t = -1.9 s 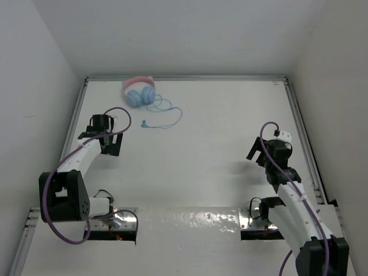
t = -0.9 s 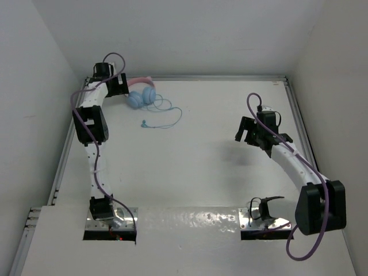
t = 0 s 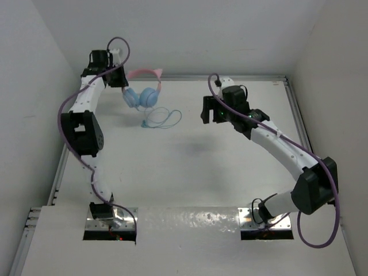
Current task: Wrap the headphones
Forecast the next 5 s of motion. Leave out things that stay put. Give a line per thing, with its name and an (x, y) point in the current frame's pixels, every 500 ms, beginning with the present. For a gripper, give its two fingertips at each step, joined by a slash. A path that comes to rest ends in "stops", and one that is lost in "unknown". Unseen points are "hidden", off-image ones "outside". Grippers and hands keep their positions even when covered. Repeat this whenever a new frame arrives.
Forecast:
pink and blue cat-ear headphones with cable: (143, 91) (158, 99) (162, 109) (169, 119) (174, 126) (169, 126) (164, 123) (147, 70) (147, 48) (149, 45) (147, 44)
robot's left gripper: (128, 85)/(130, 85) (140, 85)/(141, 85) (144, 99)/(145, 100) (146, 102)/(149, 103) (147, 92)/(159, 103) (154, 109)/(161, 115) (151, 114)/(154, 116) (126, 66)/(129, 66) (128, 45)/(131, 45) (131, 47)/(134, 46) (131, 45)/(134, 45)
robot's right gripper: (202, 115)/(219, 112) (179, 102)/(195, 102) (183, 104)/(200, 107) (181, 115)/(182, 115) (188, 117)/(190, 116) (179, 117)/(180, 116) (172, 107)/(188, 91) (212, 109)/(230, 101) (171, 109)/(186, 102) (162, 93)/(177, 91) (170, 94)/(171, 94)

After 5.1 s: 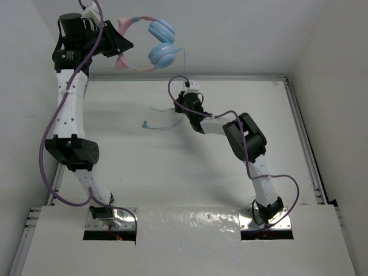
pink and blue cat-ear headphones with cable: (147, 44) (140, 71) (170, 108) (195, 126) (202, 131) (204, 133) (204, 123) (200, 119) (197, 117) (200, 119) (203, 111)
robot's left gripper: (130, 45)/(133, 45) (123, 58)/(126, 59) (163, 97)/(165, 99) (183, 109)/(184, 111) (197, 117)/(198, 119) (201, 117)/(201, 119) (196, 111)/(197, 112) (178, 100)/(180, 101) (187, 104)/(189, 106) (196, 107)/(197, 109) (204, 99)/(205, 101)
robot's right gripper: (175, 101)/(176, 101) (223, 90)/(223, 90) (242, 49)/(243, 49) (240, 55)/(240, 55) (235, 55)/(235, 55) (236, 61)/(236, 61) (232, 67)/(232, 67) (236, 73)/(236, 73) (226, 72)/(227, 71) (239, 66)/(239, 66) (242, 68)/(242, 68)

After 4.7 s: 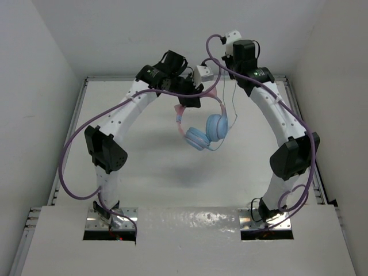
pink and blue cat-ear headphones with cable: (202, 120) (204, 105) (204, 99) (199, 103) (206, 116) (220, 129) (226, 132) (228, 131) (229, 128) (230, 121) (232, 99)
robot's left gripper: (201, 105)/(201, 107) (199, 90)/(200, 91) (199, 88)/(200, 90) (185, 92)/(186, 93) (195, 111)/(196, 112) (213, 120)/(214, 122) (220, 123)/(221, 125) (222, 119)/(223, 121) (224, 114)/(224, 115) (222, 110)/(223, 111) (226, 85)/(227, 87)
robot's right gripper: (236, 67)/(236, 67) (248, 81)/(249, 81) (249, 81)/(250, 81) (260, 63)/(261, 63) (265, 23)/(266, 22) (250, 42)/(251, 42) (244, 65)/(244, 65) (247, 90)/(247, 91) (254, 95)/(254, 95) (257, 96)/(257, 96) (224, 92)/(230, 94)

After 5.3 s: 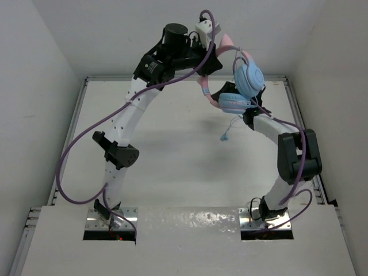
pink and blue cat-ear headphones with cable: (232, 75) (225, 60) (202, 41) (171, 31) (172, 30) (174, 44) (180, 90) (184, 107) (191, 111) (196, 115) (197, 113)
robot's left gripper: (221, 64)/(222, 66) (215, 53)/(217, 54) (169, 33)/(171, 33) (143, 33)/(145, 32) (148, 32)/(150, 31) (149, 40)/(151, 40) (167, 81)/(169, 82) (175, 94)/(176, 96) (182, 95)/(183, 96) (191, 100)/(192, 102) (191, 98)/(192, 100)
robot's right gripper: (212, 96)/(221, 98) (213, 104)/(219, 105) (189, 130)/(190, 130) (178, 141)/(179, 141) (163, 139)/(163, 139) (163, 137)/(163, 137) (195, 118)/(195, 118) (227, 93)/(227, 93) (249, 88)/(249, 88) (246, 83)/(247, 83) (248, 91)/(249, 91)

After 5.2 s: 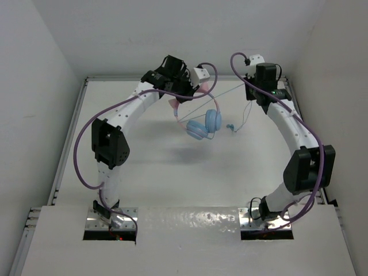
pink and blue cat-ear headphones with cable: (197, 113) (199, 108) (203, 94) (207, 78) (208, 73) (209, 72) (209, 69) (195, 55) (180, 48) (177, 52) (177, 54)
robot's left gripper: (191, 97)/(192, 99) (193, 95)/(194, 97) (196, 77)/(197, 79) (199, 67)/(200, 69) (200, 62)/(201, 63) (199, 61)/(201, 63) (200, 61)/(201, 62) (177, 52)/(179, 52) (156, 53)/(158, 52) (151, 55)/(153, 54) (152, 57)/(154, 56)
robot's right gripper: (250, 91)/(251, 91) (251, 88)/(252, 88) (228, 84)/(230, 83) (203, 93)/(209, 93) (198, 102)/(204, 103) (196, 109)/(204, 110) (196, 104)/(197, 104) (186, 120)/(186, 120) (158, 134)/(159, 134) (167, 139)/(167, 139) (168, 140)/(168, 140)

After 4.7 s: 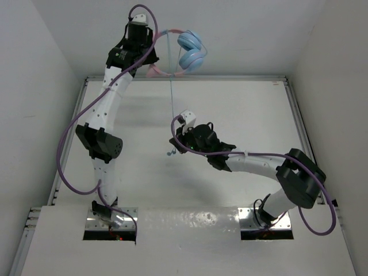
pink and blue cat-ear headphones with cable: (177, 53) (176, 60) (177, 87) (188, 110) (191, 108) (193, 108) (197, 104) (198, 109) (194, 113) (191, 111) (191, 109)
robot's left gripper: (152, 56)/(154, 55) (152, 61)/(154, 61) (164, 80)/(166, 81) (181, 95)/(182, 96) (187, 94)/(188, 96) (187, 93)/(188, 95) (189, 91)/(190, 94) (191, 97)/(192, 99) (186, 102)/(188, 103) (182, 99)/(184, 100) (181, 97)/(183, 98)
robot's right gripper: (169, 141)/(170, 141) (167, 139)/(167, 139) (188, 110)/(188, 110) (216, 95)/(216, 94) (217, 91)/(218, 91) (216, 91)/(217, 91) (224, 88)/(225, 88) (220, 92)/(221, 92) (225, 97)/(227, 96) (223, 108)/(234, 105) (223, 100)/(235, 97)

